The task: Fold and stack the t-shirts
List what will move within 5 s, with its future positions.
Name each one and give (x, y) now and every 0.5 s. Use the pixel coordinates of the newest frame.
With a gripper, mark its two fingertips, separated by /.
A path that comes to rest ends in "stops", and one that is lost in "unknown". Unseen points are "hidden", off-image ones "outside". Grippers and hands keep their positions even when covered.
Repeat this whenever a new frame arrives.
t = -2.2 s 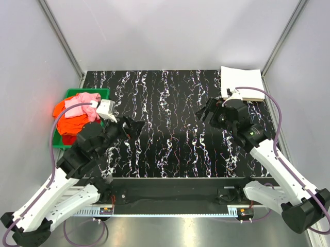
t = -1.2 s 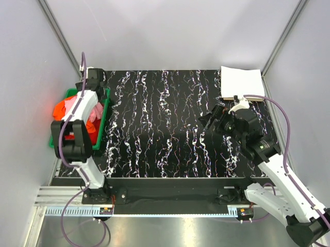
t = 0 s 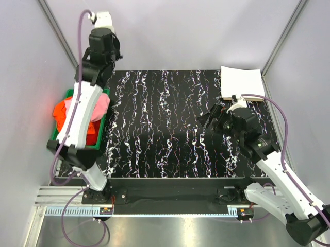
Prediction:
pink t-shirt: (89, 107) (88, 107) (87, 107) (87, 107) (91, 75) (113, 80) (147, 110) (175, 128) stops
orange t-shirt: (73, 116) (73, 116) (73, 116) (73, 116) (91, 107) (120, 109) (136, 115) (136, 115) (135, 115) (121, 102) (99, 99)
magenta t-shirt: hidden hidden hidden hidden (84, 110) (86, 108) (89, 106) (89, 105) (89, 105) (91, 108) (94, 109)
robot's left gripper: (111, 47)/(111, 47) (92, 66)/(105, 63) (93, 105)/(105, 101) (95, 108)/(96, 107) (91, 66)/(91, 66) (84, 30)/(84, 30) (181, 99)/(181, 99) (151, 87)/(166, 87) (128, 115)/(141, 114) (127, 100)/(127, 100) (78, 93)/(79, 93)

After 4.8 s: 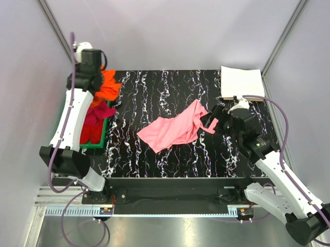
pink t-shirt: (176, 128) (176, 128) (176, 128) (176, 128) (176, 128) (183, 115) (189, 115) (187, 101) (196, 121) (198, 120) (199, 119)
orange t-shirt: (105, 86) (86, 126) (84, 124) stops
magenta t-shirt: (94, 112) (93, 103) stops
robot's left gripper: (88, 79)/(89, 79) (78, 118)/(88, 115) (125, 101)/(138, 102) (146, 142)/(156, 144) (150, 148)/(159, 149) (145, 102)/(145, 102) (134, 93)/(134, 93) (138, 60)/(138, 60) (156, 94)/(166, 94) (154, 146)/(166, 148) (165, 148)/(169, 149)
robot's right gripper: (202, 118)/(216, 123) (203, 117)/(217, 122) (211, 123)/(219, 128) (213, 131)/(218, 136) (214, 131)/(214, 131) (240, 91)/(240, 91) (258, 96)/(258, 96) (260, 89)/(260, 89) (250, 114)/(250, 114) (244, 110)/(244, 110) (242, 110)/(242, 110)

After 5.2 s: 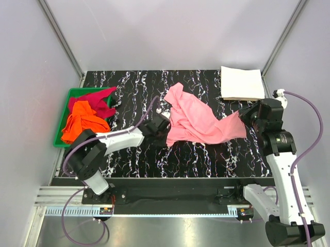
pink t-shirt: (199, 119) (200, 123) (202, 128) (201, 128) (202, 129) (202, 129) (200, 123) (184, 96) (204, 127) (191, 145) (197, 110)
robot's left gripper: (165, 142)/(165, 142) (142, 92)/(142, 92) (141, 109)/(141, 109) (139, 112)/(148, 113) (147, 135)/(154, 135) (152, 134)/(157, 134) (156, 116)/(156, 116) (112, 63)/(112, 63) (98, 95)/(98, 95) (121, 81)/(121, 81) (122, 66)/(122, 66)
robot's right gripper: (240, 111)/(240, 111) (280, 89)/(280, 89) (265, 107)/(265, 107) (260, 111)/(260, 111) (254, 112)/(254, 112) (253, 113)/(253, 113) (251, 101)/(251, 101) (273, 71)/(273, 71) (326, 106)/(326, 106) (276, 70)/(276, 70) (274, 44)/(274, 44)

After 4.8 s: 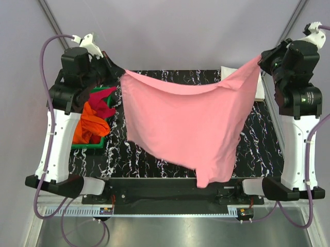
pink t-shirt: (188, 122) (216, 84) (211, 120) (199, 139) (182, 133) (180, 129) (179, 131) (178, 133) (178, 135) stops
robot's left gripper: (124, 70)/(124, 70) (123, 71)/(123, 71) (105, 87)/(105, 87) (130, 85)/(130, 85) (135, 92)/(135, 92) (131, 87)/(131, 87) (130, 88)/(130, 88) (129, 95)/(129, 95) (128, 102)/(128, 102) (125, 108)/(125, 108) (124, 110)/(124, 110)
robot's right gripper: (265, 52)/(265, 52) (294, 50)/(294, 50) outside (265, 63)/(265, 63) (223, 85)/(223, 85) (224, 83)/(224, 83) (235, 96)/(235, 96) (238, 107)/(238, 107) (237, 123)/(237, 123) (236, 129)/(236, 129) (235, 131)/(235, 131)

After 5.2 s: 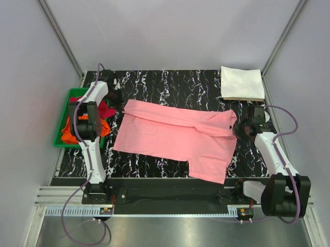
robot's left gripper: (124, 110)/(124, 110) (122, 113)/(126, 112) (133, 100)/(137, 98) (136, 103)/(140, 101) (134, 103)/(138, 101) (133, 98)/(139, 95) (148, 93)/(155, 91) (140, 100)/(149, 98) (140, 99)/(149, 98) (141, 100)/(149, 99) (145, 105)/(153, 103)
robot's right gripper: (235, 133)/(235, 133) (232, 139)/(235, 142) (230, 117)/(234, 121) (229, 117)/(233, 119) (234, 117)/(234, 117) (233, 111)/(236, 113) (214, 127)/(219, 131) (208, 134)/(214, 135) (211, 135)/(213, 135) (213, 135)/(213, 135) (210, 131)/(210, 131)

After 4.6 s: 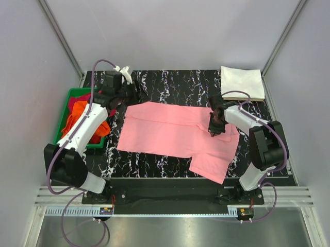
robot's left gripper: (141, 101)/(149, 99) (152, 110)/(160, 108) (178, 126)/(186, 125) (197, 124)/(204, 122) (205, 126)/(212, 124) (206, 125)/(213, 122) (206, 125)/(213, 123) (209, 123)/(209, 123) (204, 124)/(204, 124) (199, 127)/(205, 127) (199, 132)/(206, 131)
robot's right gripper: (213, 135)/(213, 135) (210, 130)/(210, 130) (217, 121)/(217, 121) (223, 121)/(225, 123) (228, 132)/(231, 135) (225, 131)/(227, 134) (224, 131)/(226, 134) (225, 133)/(225, 133) (228, 129)/(228, 129) (228, 133)/(228, 133) (228, 135)/(228, 135)

